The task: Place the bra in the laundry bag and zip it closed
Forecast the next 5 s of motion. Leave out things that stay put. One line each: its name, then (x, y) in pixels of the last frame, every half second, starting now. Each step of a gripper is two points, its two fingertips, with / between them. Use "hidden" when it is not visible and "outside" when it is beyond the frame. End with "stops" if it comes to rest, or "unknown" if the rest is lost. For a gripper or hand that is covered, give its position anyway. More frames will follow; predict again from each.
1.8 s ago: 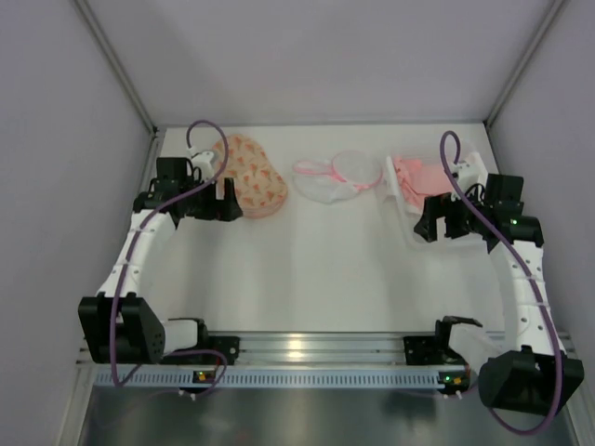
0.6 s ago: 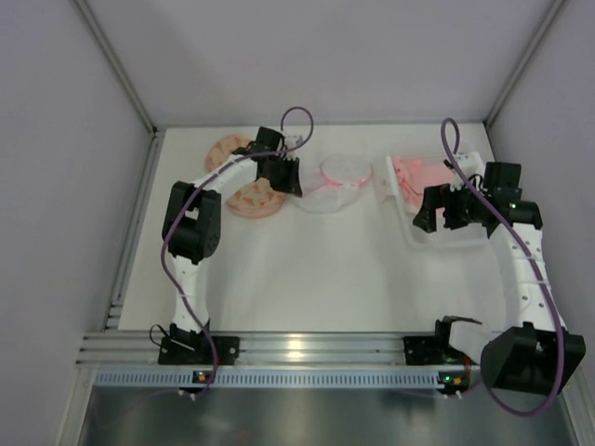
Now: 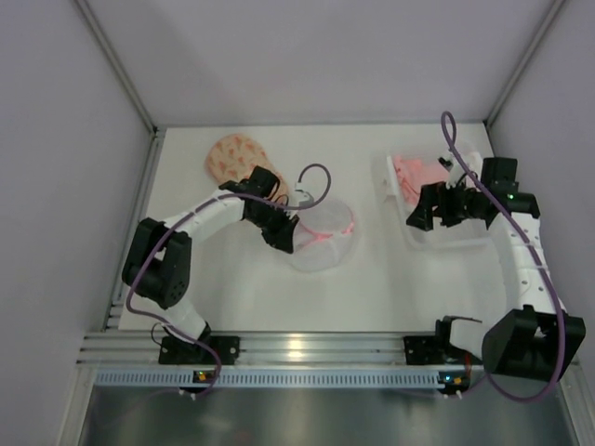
white mesh laundry bag with pink trim: (320, 235) (323, 233) (318, 235) (315, 236) (315, 236) (314, 238) (303, 248) (294, 256) (294, 256) (295, 256) (305, 251)
robot's left gripper: (292, 251)/(292, 251) (287, 217)/(286, 224) (273, 182)/(273, 209) (268, 187)/(277, 213) (260, 200)/(273, 224) (247, 200)/(265, 219) (199, 181)/(225, 186) (198, 183)/(222, 185) (248, 221)/(263, 236) (261, 258)/(268, 278) (272, 264)/(275, 271)
robot's right gripper: (408, 221)/(432, 214) (370, 216)/(390, 210) (357, 206)/(370, 203) (351, 226)/(361, 223) (354, 230)/(358, 229) (363, 219)/(363, 219) (326, 211)/(326, 211) (310, 272)/(311, 257) (303, 231)/(315, 218) (312, 224)/(313, 223) (324, 214)/(324, 214)

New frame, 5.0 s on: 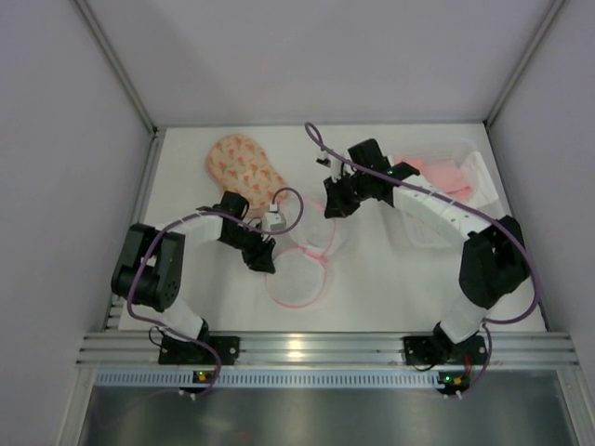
white mesh laundry bag with pink trim: (306, 251) (310, 253) (311, 253) (311, 246) (310, 240) (300, 238) (290, 237) stops
white bra: (441, 188) (441, 188) (441, 188) (441, 188) (441, 188) (441, 188) (441, 188) (440, 189) (440, 190) (440, 192) (459, 178)
robot's left gripper: (273, 263)/(276, 271) (281, 247)/(286, 262) (284, 258)/(284, 258) (280, 238)/(280, 238) (280, 242)/(280, 242) (280, 243)/(280, 243) (253, 238)/(254, 238) (241, 228)/(252, 238) (244, 213)/(256, 224) (246, 210)/(258, 221) (246, 209)/(260, 221)
robot's right gripper: (326, 215)/(326, 215) (334, 220)/(334, 220) (338, 218)/(338, 218) (354, 218)/(359, 215) (431, 180)/(450, 174) (466, 205)/(479, 195) (471, 205)/(482, 191) (471, 207)/(476, 190) (474, 210)/(475, 192) (479, 191)/(479, 191) (494, 155)/(494, 155)

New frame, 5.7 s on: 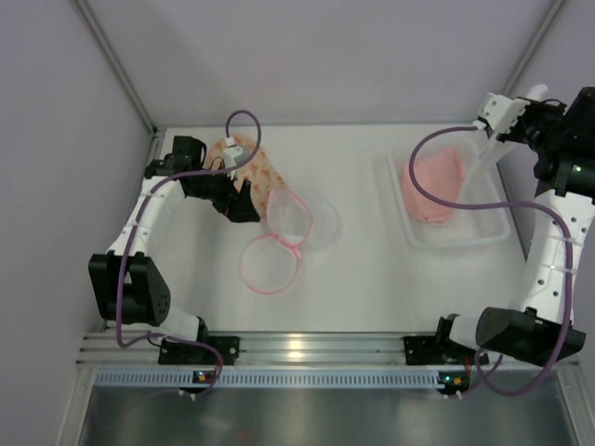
white bra: (493, 151) (447, 192) (401, 232) (375, 255) (386, 206) (389, 233) (350, 268) (349, 285) (353, 290) stops
robot's left gripper: (245, 204)/(260, 218) (246, 205)/(261, 217) (245, 205)/(260, 217) (244, 205)/(260, 217) (242, 205)/(259, 217) (241, 202)/(259, 213) (239, 206)/(258, 218) (238, 203)/(257, 218) (249, 208)/(262, 233) (305, 274)/(288, 303) (325, 269)/(309, 296)
robot's right gripper: (518, 103)/(518, 102) (486, 77)/(486, 77) (422, 140)/(422, 140) (387, 204)/(387, 204) (406, 167)/(406, 167) (374, 211)/(374, 210) (340, 237)/(340, 237) (356, 267)/(356, 267) (364, 295)/(362, 280) (366, 262)/(368, 255) (385, 276)/(393, 253)

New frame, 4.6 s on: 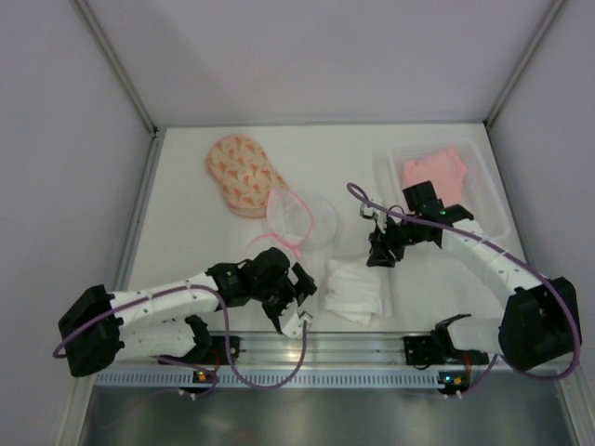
white bra: (356, 291) (356, 291) (356, 291) (361, 283) (362, 250) (367, 243) (374, 267) (379, 258) (386, 263) (383, 269) (355, 274)
robot's left gripper: (313, 281)/(294, 306) (324, 266)/(309, 294) (321, 263)/(308, 292) (317, 260)/(307, 291) (298, 242)/(299, 276) (266, 211)/(283, 243) (277, 221)/(290, 255) (292, 240)/(297, 271) (357, 262)/(357, 266) (379, 273)/(378, 279) (356, 265)/(352, 286)
robot's right gripper: (368, 263)/(370, 253) (385, 280)/(393, 259) (381, 275)/(385, 254) (383, 271)/(383, 270) (370, 216)/(370, 216) (379, 215)/(379, 215) (411, 244)/(411, 244) (425, 238)/(425, 238) (424, 244)/(424, 244) (418, 245)/(418, 245) (386, 240)/(386, 239)

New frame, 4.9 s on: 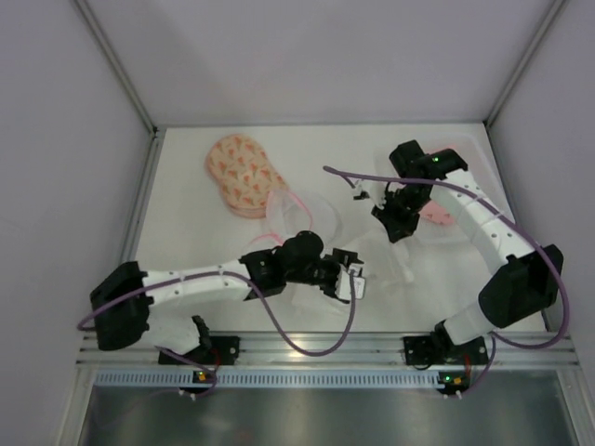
white bra: (359, 273) (339, 276) (333, 283) (333, 282) (334, 280) (336, 279) (339, 274) (338, 275) (336, 278) stops
robot's left gripper: (363, 264)/(359, 287) (305, 294)/(301, 313) (298, 298)/(291, 321) (297, 308)/(287, 326) (300, 303)/(296, 310) (306, 298)/(306, 298) (335, 269)/(334, 271) (319, 245)/(313, 272) (302, 262)/(297, 287) (268, 233)/(276, 262) (252, 223)/(266, 251)
robot's right gripper: (392, 240)/(392, 240) (354, 245)/(354, 245) (321, 269)/(323, 253) (356, 258)/(360, 253) (356, 274)/(360, 268) (356, 274)/(360, 267) (355, 272)/(359, 266) (356, 269)/(360, 262) (344, 271)/(355, 256) (327, 289)/(347, 264) (314, 294)/(334, 270)

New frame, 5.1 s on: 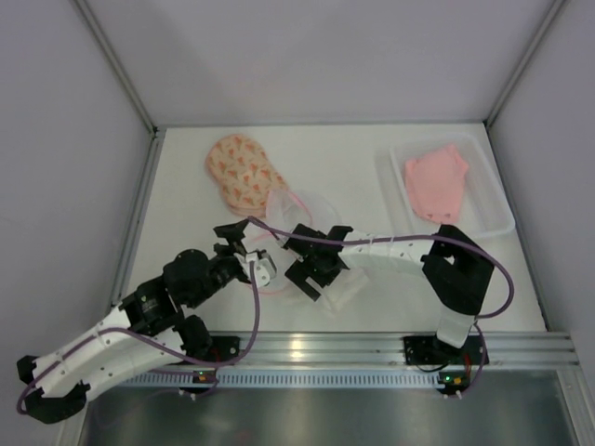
white mesh laundry bag with pink trim: (289, 239) (289, 239) (289, 239) (289, 239) (289, 239) (290, 240) (293, 234) (290, 233) (288, 243) (286, 254) (284, 261)
white bra: (334, 279) (336, 271) (341, 257) (318, 204) (293, 200) (287, 202) (285, 199) (299, 204) (301, 221) (302, 239) (302, 251)
robot's left gripper: (250, 220)/(265, 249) (239, 208)/(260, 236) (230, 208)/(257, 233) (230, 223)/(256, 237) (245, 243)/(261, 248) (255, 251)/(259, 251) (260, 239)/(260, 239) (260, 237)/(260, 237) (259, 216)/(259, 216) (260, 226)/(260, 226) (252, 252)/(252, 252)
robot's right gripper: (314, 295)/(334, 270) (324, 280)/(324, 279) (338, 261)/(338, 260) (333, 210)/(334, 209) (296, 202)/(296, 202) (290, 198)/(290, 198) (288, 197)/(289, 196) (307, 201)/(308, 201) (306, 222)/(307, 222) (293, 238)/(302, 224) (326, 195)/(337, 186)

